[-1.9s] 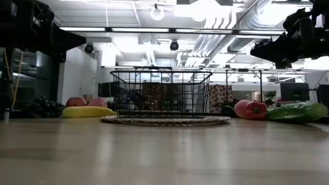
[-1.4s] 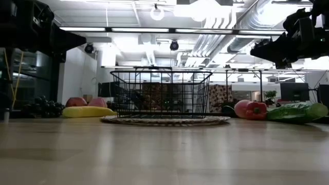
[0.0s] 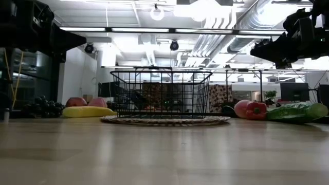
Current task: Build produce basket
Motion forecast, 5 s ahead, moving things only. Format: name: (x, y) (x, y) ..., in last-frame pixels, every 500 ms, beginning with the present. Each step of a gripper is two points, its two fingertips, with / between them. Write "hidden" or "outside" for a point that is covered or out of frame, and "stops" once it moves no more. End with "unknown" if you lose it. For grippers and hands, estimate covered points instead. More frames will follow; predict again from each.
robot's left gripper: (89, 42)/(89, 41) (89, 42)/(89, 41) (89, 42)/(89, 41) (89, 41)/(89, 41) (89, 42)/(89, 42) (89, 41)/(89, 41) (90, 32)/(90, 31) (85, 59)/(94, 57) (73, 93)/(84, 95) (74, 106)/(86, 109) (73, 109)/(82, 113)

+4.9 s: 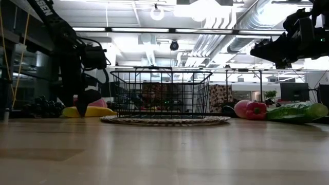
yellow banana: (89, 112) (87, 112) (97, 73) (105, 32) (109, 6) (107, 2) (112, 1) (116, 3) (116, 3) (128, 8) (148, 14)
robot's left gripper: (72, 109)/(83, 113) (74, 110)/(78, 111) (87, 71)/(91, 72) (117, 22)/(119, 19) (116, 6)/(116, 1) (116, 2)/outside (121, 2)/outside (124, 5)/(124, 1) (124, 5)/(124, 0) (136, 7)/(136, 2) (156, 24)/(158, 20)
robot's right gripper: (251, 53)/(250, 54) (251, 53)/(250, 53) (251, 53)/(250, 54) (251, 53)/(250, 54) (251, 53)/(250, 54) (250, 46)/(250, 47) (248, 12)/(248, 13) (201, 5)/(201, 6) (179, 1)/(179, 2) (179, 4)/(179, 5) (178, 3)/(178, 13)

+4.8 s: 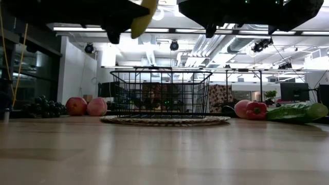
yellow banana: (144, 13) (153, 16) (153, 18) (152, 18) (164, 20) (180, 23) (190, 25) (186, 28) (172, 53) (162, 81) (159, 96)
robot's left gripper: (152, 21)/(153, 16) (157, 25)/(159, 21) (157, 27)/(159, 23) (157, 27)/(159, 23) (148, 30)/(151, 23) (117, 6)/outside (107, 5)/outside (107, 5)/outside (106, 6)/outside stops
robot's right gripper: (179, 7)/(178, 10) (158, 2)/(162, 18) outside/(153, 7) outside/(153, 3) (157, 6)/(160, 11) (177, 5)/(179, 8) (190, 13)/(191, 18) (188, 17)/(190, 21) (164, 54)/(167, 54) (156, 85)/(158, 83) (155, 90)/(158, 88)

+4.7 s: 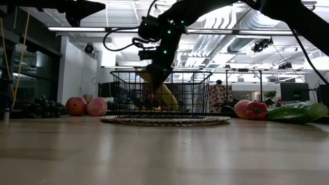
yellow banana: (160, 90) (158, 99) (156, 107) stops
robot's right gripper: (155, 89)/(157, 88) (155, 90)/(158, 87) (164, 74)/(167, 72) (184, 41)/(189, 45) (195, 26)/(197, 34) (195, 24)/(197, 32) (196, 31)/(201, 38) (227, 77)/(239, 78) (245, 96)/(259, 97) (251, 111)/(266, 109) (250, 112)/(263, 111)

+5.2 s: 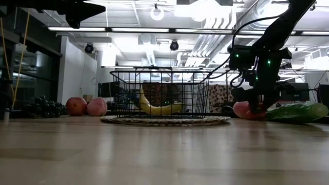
red bell pepper: (256, 111) (256, 111) (256, 111) (255, 111) (245, 95) (217, 52) (195, 13) (193, 7) (188, 22) (181, 59) (190, 85)
robot's left gripper: (106, 9)/outside (106, 9)/outside (106, 9)/outside (106, 9)/outside (107, 10)/outside (106, 10)/(106, 0) (108, 2)/outside (113, 9)/outside stops
robot's right gripper: (252, 112)/(261, 111) (255, 112)/(259, 111) (256, 111)/(259, 111) (257, 112)/(258, 112) (248, 98)/(248, 98) (218, 54)/(219, 54) (209, 11)/(209, 11) (210, 9)/(210, 9) (202, 23)/(202, 24) (193, 64)/(193, 64) (198, 78)/(199, 78)

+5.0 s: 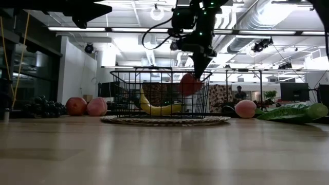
red bell pepper: (190, 85) (188, 88) (187, 89) (186, 90) (186, 91) (185, 92) (185, 106) stops
robot's right gripper: (198, 78)/(199, 78) (196, 80)/(196, 80) (194, 81)/(194, 81) (195, 84)/(195, 84) (191, 84)/(191, 84) (193, 85)/(193, 85) (191, 84)/(194, 84) (188, 59)/(190, 61) (194, 17)/(194, 24) (195, 20)/(195, 27) (195, 20)/(195, 27)

